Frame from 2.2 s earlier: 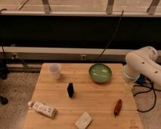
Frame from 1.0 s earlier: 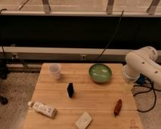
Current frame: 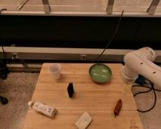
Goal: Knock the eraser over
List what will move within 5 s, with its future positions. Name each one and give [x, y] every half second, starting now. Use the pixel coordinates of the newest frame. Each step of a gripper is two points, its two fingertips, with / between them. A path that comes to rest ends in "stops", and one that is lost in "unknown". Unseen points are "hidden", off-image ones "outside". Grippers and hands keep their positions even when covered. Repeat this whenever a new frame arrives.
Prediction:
robot's right gripper: [124, 94]/[119, 76] [123, 94]/[117, 76] [122, 94]/[116, 76] [121, 94]/[115, 77] [120, 95]/[114, 77] [119, 95]/[113, 77] [118, 95]/[112, 77] [118, 95]/[111, 78] [117, 95]/[110, 78] [116, 96]/[109, 78] [115, 96]/[107, 79]

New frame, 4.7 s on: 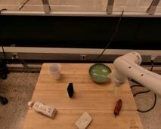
robot's right gripper: [116, 96]/[108, 79] [115, 96]/[107, 79] [114, 96]/[106, 79] [113, 97]/[105, 80] [112, 97]/[104, 80] [111, 97]/[103, 81] [110, 98]/[102, 81] [109, 98]/[100, 81] [108, 98]/[100, 82] [107, 97]/[99, 84] [103, 94]/[99, 88]

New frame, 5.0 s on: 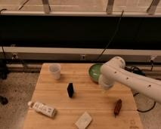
robot's right gripper: [103, 94]/[99, 88] [100, 92]/[99, 90] [99, 92]/[98, 91] [97, 93]/[96, 91] [96, 93]/[95, 91] [94, 93]/[93, 91] [93, 93]/[92, 91] [91, 93]/[90, 91] [89, 93]/[88, 91] [88, 93]/[86, 91] [86, 92]/[84, 91]

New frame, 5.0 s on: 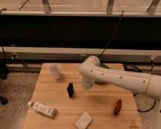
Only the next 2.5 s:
robot's right gripper: [86, 92]/[84, 91] [84, 91]/[82, 90] [82, 91]/[80, 90] [80, 91]/[79, 89] [79, 90]/[78, 89] [78, 90]/[77, 89]

